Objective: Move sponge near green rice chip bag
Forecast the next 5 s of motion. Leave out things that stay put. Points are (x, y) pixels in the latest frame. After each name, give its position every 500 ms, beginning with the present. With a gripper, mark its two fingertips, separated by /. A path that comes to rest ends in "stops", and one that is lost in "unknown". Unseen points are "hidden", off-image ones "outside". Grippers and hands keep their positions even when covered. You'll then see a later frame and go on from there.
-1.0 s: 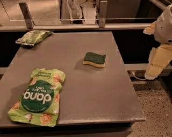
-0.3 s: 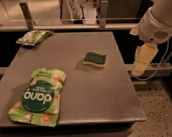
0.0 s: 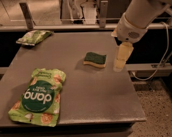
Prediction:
green and yellow sponge: (95, 60) (95, 60) (95, 60) (95, 60) (96, 60) (97, 56) (97, 56) (91, 65) (80, 73) (79, 76) (77, 82)
robot gripper with yellow fingers: (117, 70)/(112, 35) (102, 70)/(99, 39) (94, 71)/(94, 47) (93, 69)/(94, 53) (95, 66)/(95, 55) (95, 63)/(95, 50) (95, 64)/(93, 49) (90, 73)/(87, 57) (80, 82)/(75, 64) (81, 86)/(74, 61) (85, 95)/(73, 50)

